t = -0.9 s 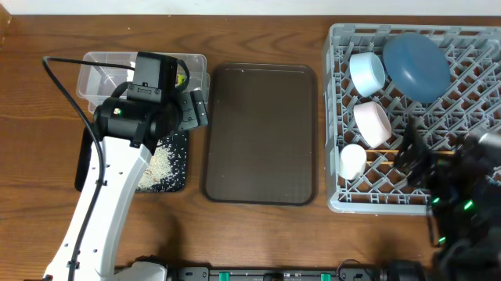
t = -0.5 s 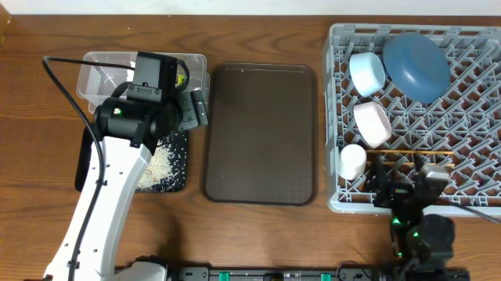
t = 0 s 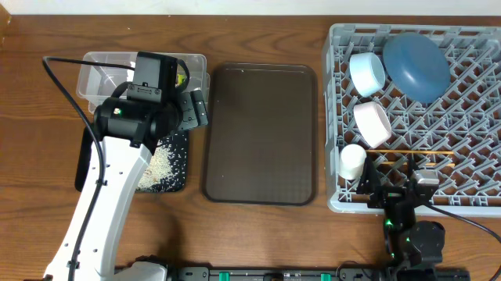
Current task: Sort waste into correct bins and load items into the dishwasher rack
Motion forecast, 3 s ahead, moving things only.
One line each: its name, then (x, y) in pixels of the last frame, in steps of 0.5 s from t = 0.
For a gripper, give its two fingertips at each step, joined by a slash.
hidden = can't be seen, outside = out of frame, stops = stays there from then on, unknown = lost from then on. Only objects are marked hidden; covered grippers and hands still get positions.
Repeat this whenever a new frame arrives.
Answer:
robot's left gripper: (164, 114)/(201, 107) (164, 114)/(201, 107) (159, 100)/(197, 93) (142, 132)/(180, 129) (149, 159)/(184, 158) stops

